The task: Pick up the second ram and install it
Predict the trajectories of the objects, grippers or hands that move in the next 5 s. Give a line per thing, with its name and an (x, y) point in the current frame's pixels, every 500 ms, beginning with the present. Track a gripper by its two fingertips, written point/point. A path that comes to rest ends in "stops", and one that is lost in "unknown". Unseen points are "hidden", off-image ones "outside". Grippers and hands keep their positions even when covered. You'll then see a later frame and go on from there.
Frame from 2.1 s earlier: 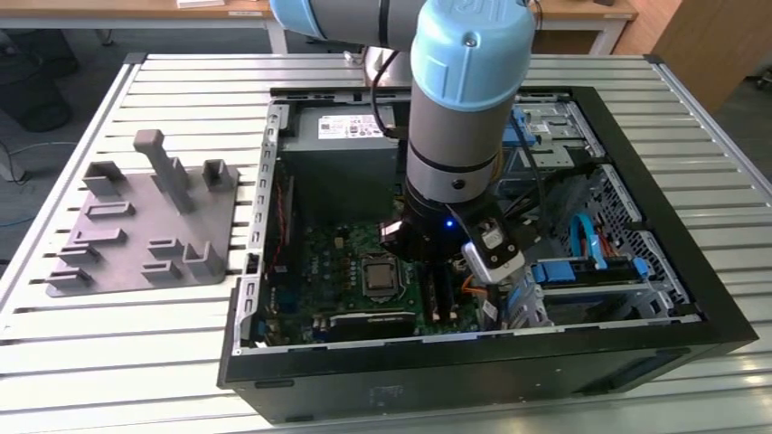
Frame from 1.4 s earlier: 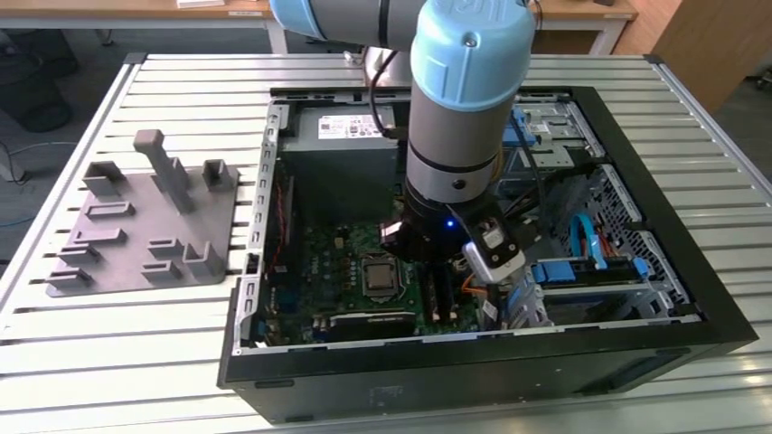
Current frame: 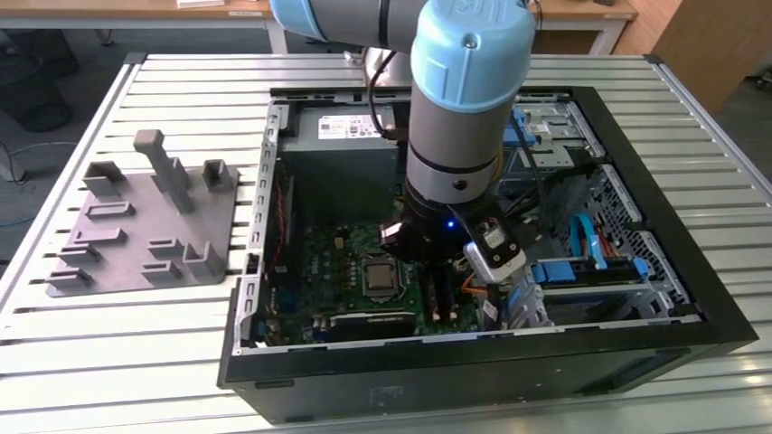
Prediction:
gripper: (435, 274)/(432, 274) (436, 274)/(433, 274) (436, 274)/(433, 274) (439, 274)/(430, 275) (440, 267)/(432, 268) (439, 259)/(436, 259) (438, 258)/(438, 258) (438, 258)/(438, 258) (438, 258)/(438, 258) (437, 257)/(437, 257) (434, 248)/(433, 248)

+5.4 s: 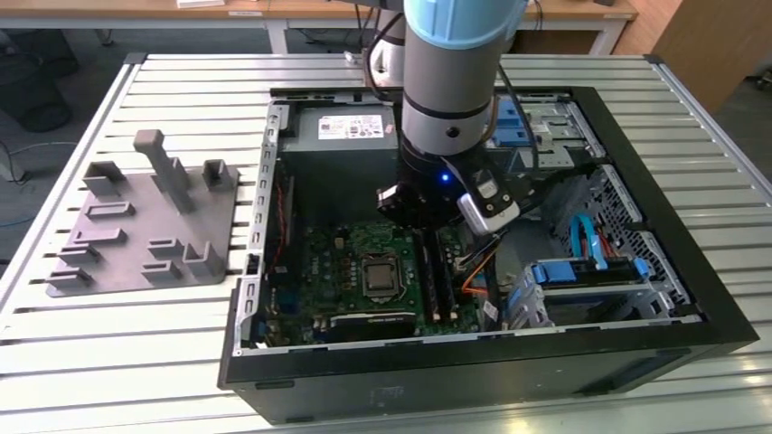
gripper: (430, 243)/(430, 243) (427, 240)/(427, 240) (427, 241)/(427, 241) (428, 237)/(428, 237) (429, 237)/(429, 237) (431, 246)/(430, 246) (433, 259)/(432, 259) (434, 268)/(434, 268) (434, 272)/(434, 272) stops

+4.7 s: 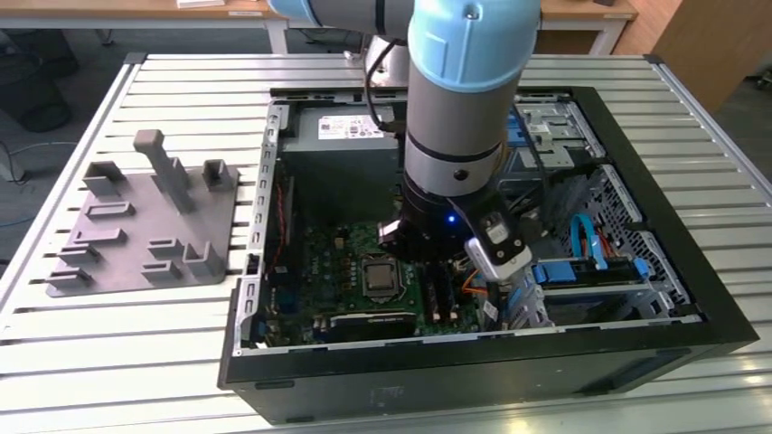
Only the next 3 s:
gripper: (433, 275)/(433, 275) (433, 278)/(433, 278) (432, 279)/(432, 279) (434, 274)/(434, 274) (434, 269)/(434, 269) (433, 265)/(433, 265) (432, 259)/(432, 259)

